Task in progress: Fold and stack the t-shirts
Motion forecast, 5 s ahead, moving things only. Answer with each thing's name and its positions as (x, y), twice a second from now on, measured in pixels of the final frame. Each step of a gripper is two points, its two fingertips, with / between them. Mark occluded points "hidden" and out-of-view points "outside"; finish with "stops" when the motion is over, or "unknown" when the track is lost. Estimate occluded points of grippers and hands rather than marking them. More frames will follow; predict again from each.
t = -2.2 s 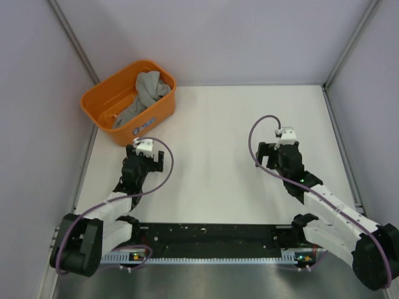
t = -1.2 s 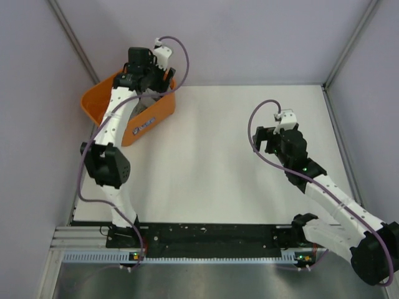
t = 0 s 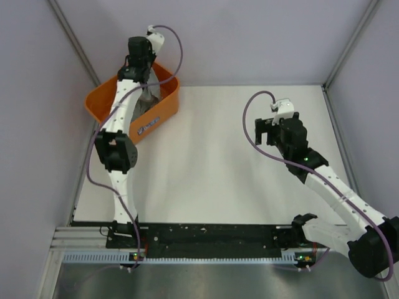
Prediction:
grey t-shirt: (143, 97) (171, 110) (211, 151) (217, 158) (221, 159) (237, 153) (246, 150) (254, 145) (250, 146) (248, 146) (260, 135)
robot's left gripper: (141, 60)/(141, 60) (127, 23)/(127, 23) (209, 100)/(209, 100) (203, 102)/(203, 102) (180, 119)/(180, 119) (196, 163)/(192, 178) (181, 161)/(183, 174) (179, 162)/(182, 174) (204, 170)/(201, 187) (217, 181)/(215, 190) (185, 116)/(185, 116)
robot's right gripper: (257, 129)/(281, 124) (247, 129)/(269, 122) (253, 132)/(276, 125) (221, 176)/(231, 160) (239, 180)/(239, 180) (272, 122)/(281, 120) (226, 149)/(237, 142) (224, 174)/(229, 169) (244, 148)/(244, 148) (262, 131)/(262, 131) (305, 98)/(305, 98)

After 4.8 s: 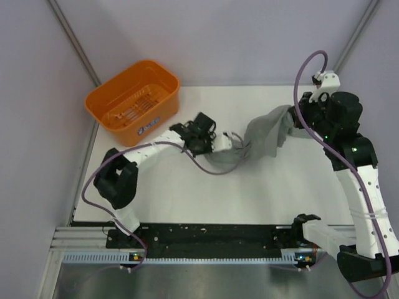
grey t-shirt: (259, 138) (262, 128) (250, 158) (245, 142) (253, 124) (249, 134) stops
robot's left gripper: (202, 151)/(202, 151) (145, 84)/(145, 84) (149, 98)/(149, 98) (171, 52)/(171, 52) (185, 79)/(185, 79) (180, 148)/(180, 148) (176, 164)/(176, 164) (178, 161)/(178, 161) stops
robot's right gripper: (290, 108)/(291, 108) (352, 93)/(353, 93) (336, 80)/(337, 80) (347, 35)/(348, 35) (329, 86)/(329, 86) (294, 155)/(294, 155) (287, 145)/(288, 145) (285, 134)/(304, 141) (300, 161)/(311, 172) (302, 160)/(304, 163) (312, 163)/(312, 163)

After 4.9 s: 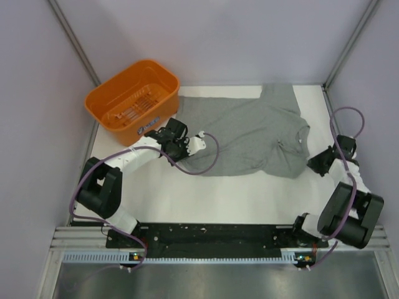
grey t-shirt: (246, 134) (248, 139) (248, 148) (248, 145) (247, 141) stops
robot's left gripper: (180, 161)/(180, 161) (179, 170)/(179, 170) (174, 180)/(174, 180) (177, 163)/(177, 163) (176, 155)/(176, 155) (175, 155)/(175, 155) (171, 150)/(173, 152) (171, 143)/(174, 147) (169, 164)/(172, 173) (172, 166)/(172, 166) (172, 168)/(172, 168)
robot's right gripper: (309, 165)/(309, 165) (320, 167)/(320, 167) (322, 177)/(322, 177) (320, 157)/(320, 157) (308, 146)/(308, 146) (314, 133)/(314, 133) (309, 133)/(309, 133) (300, 134)/(301, 134) (293, 123)/(299, 129) (286, 138)/(295, 143) (277, 154)/(285, 160)

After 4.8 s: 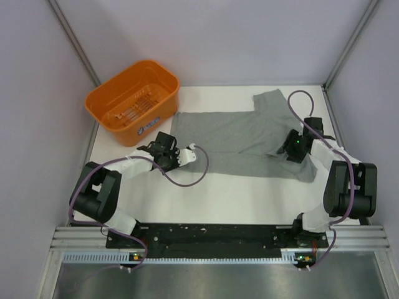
grey t-shirt: (246, 140) (246, 140) (246, 140) (246, 140) (246, 140) (246, 140) (246, 140) (245, 145) (244, 152) (246, 165) (247, 172)
robot's left gripper: (172, 168)/(172, 168) (172, 168)/(172, 168) (171, 168)/(171, 168) (171, 168)/(171, 168) (171, 168)/(171, 168) (172, 169)/(172, 169) (172, 169)/(172, 169) (168, 173)/(168, 173) (166, 188)/(166, 188) (167, 208)/(167, 208) (167, 216)/(167, 216)
robot's right gripper: (278, 153)/(287, 158) (281, 156)/(282, 157) (280, 148)/(280, 148) (264, 132)/(267, 134) (282, 136)/(294, 143) (312, 178)/(318, 189) (313, 176)/(315, 181) (318, 178)/(319, 179) (322, 181)/(322, 181) (327, 193)/(327, 194) (331, 200)/(331, 200)

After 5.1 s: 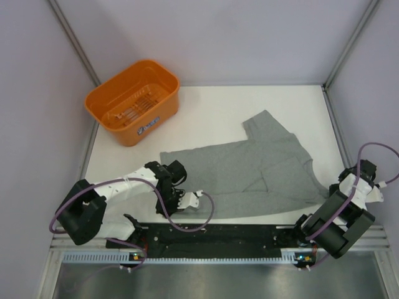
grey t-shirt: (247, 174) (249, 177) (249, 178) (249, 178) (249, 178) (249, 178) (249, 178) (250, 183) (251, 192) stops
robot's left gripper: (168, 218)/(168, 218) (169, 214)/(168, 222) (172, 157)/(176, 165) (168, 152)/(173, 158) (166, 150)/(171, 156) (167, 151)/(173, 158) (174, 162)/(174, 162) (172, 159)/(172, 159) (174, 184)/(174, 184) (173, 192)/(173, 192) (172, 195)/(171, 201)
robot's right gripper: (333, 201)/(333, 201) (337, 201)/(338, 205) (337, 136)/(350, 156) (278, 102)/(293, 103) (263, 114)/(275, 114) (267, 116)/(267, 116) (273, 119)/(273, 119) (306, 131)/(306, 131) (320, 155)/(320, 155) (313, 172)/(314, 171) (307, 176)/(319, 169)

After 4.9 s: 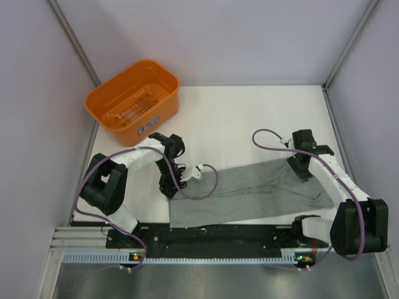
robot's left gripper: (173, 194)/(172, 200) (175, 184)/(175, 191) (176, 181)/(177, 187) (175, 181)/(177, 188) (174, 181)/(176, 187) (174, 176)/(176, 182) (172, 169)/(176, 176) (174, 168)/(178, 177) (175, 180)/(175, 180) (170, 182)/(170, 182) (169, 182)/(169, 182)
robot's right gripper: (308, 178)/(320, 171) (287, 161)/(296, 164) (284, 172)/(288, 173) (281, 185)/(282, 186) (277, 200)/(279, 201) (283, 167)/(293, 174) (299, 166)/(303, 169) (301, 160)/(308, 164) (307, 160)/(307, 160) (311, 145)/(315, 147) (299, 161)/(300, 162)

